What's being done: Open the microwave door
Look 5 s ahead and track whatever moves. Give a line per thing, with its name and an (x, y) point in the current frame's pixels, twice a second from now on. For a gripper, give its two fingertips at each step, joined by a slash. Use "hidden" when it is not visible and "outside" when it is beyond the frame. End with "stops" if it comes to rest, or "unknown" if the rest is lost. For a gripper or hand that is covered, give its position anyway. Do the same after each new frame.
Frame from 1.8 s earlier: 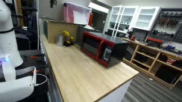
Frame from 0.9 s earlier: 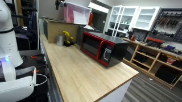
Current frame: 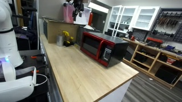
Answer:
gripper: (80, 17)/(75, 21) (80, 18)/(75, 22) (84, 30)/(79, 32) (89, 36)/(83, 38) (91, 37)/(85, 38) (97, 44)/(91, 44) (101, 43)/(95, 44) (101, 47)/(96, 47) (101, 47)/(99, 47) (100, 47)/(98, 47) (90, 50)/(88, 50)

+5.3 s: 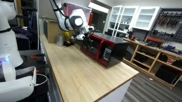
red microwave door: (91, 46) (91, 46) (91, 46) (91, 46) (91, 46) (91, 46) (91, 46) (88, 45) (85, 46) (81, 46) (79, 47)
gripper: (92, 50)/(88, 49) (98, 48)/(91, 48) (100, 48)/(94, 47) (103, 48)/(97, 47) (103, 49)/(99, 48) (102, 49)/(101, 49) (101, 49)/(101, 49) (97, 49)/(97, 49) (93, 48)/(93, 48) (83, 47)/(83, 47) (76, 52)/(72, 51)

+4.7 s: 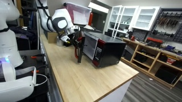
red microwave door: (79, 47) (79, 47) (79, 47) (79, 47) (79, 47) (80, 47) (80, 47) (81, 47) (82, 46) stops
gripper: (79, 49)/(77, 48) (76, 52)/(70, 50) (76, 50)/(70, 49) (77, 47)/(70, 46) (79, 44)/(72, 44) (82, 43)/(75, 43) (83, 46)/(77, 45) (86, 48)/(80, 46) (90, 48)/(88, 45) (98, 34)/(100, 31) (107, 20)/(109, 18)

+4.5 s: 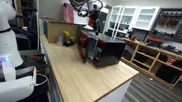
red microwave door: (83, 46) (83, 46) (83, 46) (83, 46) (82, 47) (80, 48) (73, 45) (71, 44) (72, 45) (74, 46) (77, 48)
gripper: (98, 35)/(99, 32) (107, 20)/(109, 18) (103, 31)/(104, 29) (95, 32)/(95, 30) (93, 40)/(91, 38) (87, 41)/(85, 38) (83, 36)/(81, 33) (92, 41)/(88, 40) (97, 45)/(94, 44) (101, 46)/(96, 46) (100, 47)/(97, 47)

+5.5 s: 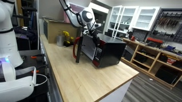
red microwave door: (78, 48) (78, 48) (78, 48) (80, 48) (79, 48) (77, 48) (74, 47) (68, 44) (65, 40) stops
gripper: (99, 47)/(97, 47) (99, 47)/(97, 47) (101, 47)/(99, 47) (101, 47)/(100, 46) (94, 43)/(93, 42) (86, 38)/(86, 38) (81, 37)/(81, 36) (76, 35)/(76, 35) (75, 38)/(75, 38) (74, 38)/(74, 38) (78, 39)/(75, 38)

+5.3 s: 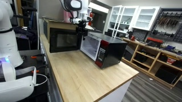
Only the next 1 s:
gripper: (84, 40)/(79, 38) (93, 34)/(86, 32) (96, 28)/(89, 27)

